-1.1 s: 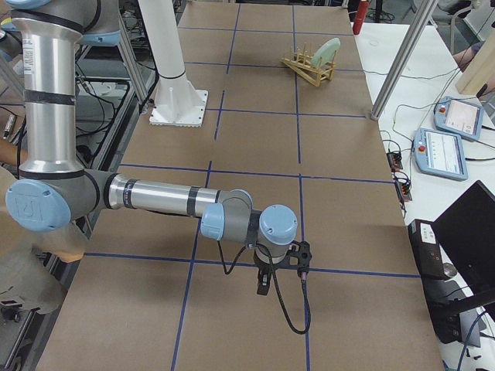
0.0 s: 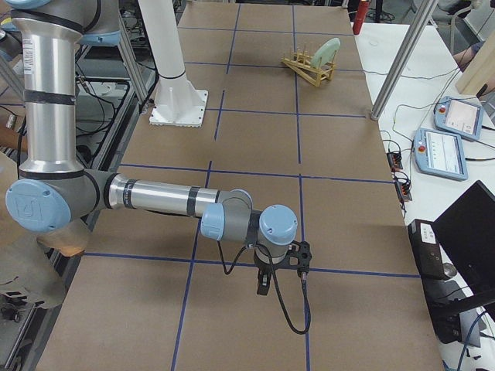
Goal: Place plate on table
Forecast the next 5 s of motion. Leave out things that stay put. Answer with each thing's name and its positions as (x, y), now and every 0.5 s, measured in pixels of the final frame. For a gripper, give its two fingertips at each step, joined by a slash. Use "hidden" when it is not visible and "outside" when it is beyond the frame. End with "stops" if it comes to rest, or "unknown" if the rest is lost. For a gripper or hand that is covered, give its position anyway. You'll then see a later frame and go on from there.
pale green plate: (326, 53) (326, 53) (326, 53) (326, 53) (326, 54) (320, 55) (302, 57) (285, 59) (272, 69) (260, 81) (255, 86)
right gripper: outside outside (317, 30)/(328, 27) (321, 39)/(333, 35) (327, 43)/(336, 40) (327, 45)/(330, 43) (311, 53)/(314, 51) (296, 61)/(297, 59) (282, 75)/(283, 72) (268, 89)/(270, 87) outside

